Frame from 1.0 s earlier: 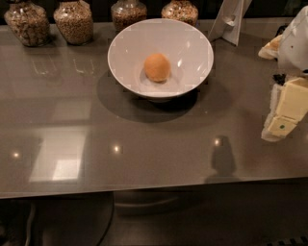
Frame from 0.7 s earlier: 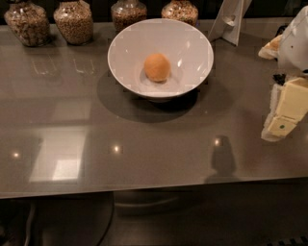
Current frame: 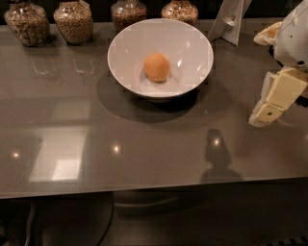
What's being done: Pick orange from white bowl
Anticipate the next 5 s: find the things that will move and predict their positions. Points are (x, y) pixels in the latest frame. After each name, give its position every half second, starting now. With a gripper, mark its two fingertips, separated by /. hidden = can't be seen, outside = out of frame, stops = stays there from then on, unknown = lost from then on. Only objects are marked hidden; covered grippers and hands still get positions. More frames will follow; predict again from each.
robot gripper: (254, 123)/(256, 40) (230, 103)/(241, 24) (208, 86)/(224, 13) (205, 85)/(222, 12) (202, 82)/(220, 11) (188, 75)/(205, 12) (178, 72)/(191, 21) (170, 72)/(181, 29) (163, 76)/(174, 35) (159, 78)/(170, 39) (155, 79)/(165, 42)

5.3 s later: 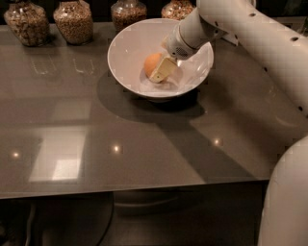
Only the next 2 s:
robot gripper: (153, 80)/(162, 45) (153, 81)/(162, 48) (153, 81)/(161, 50) stops

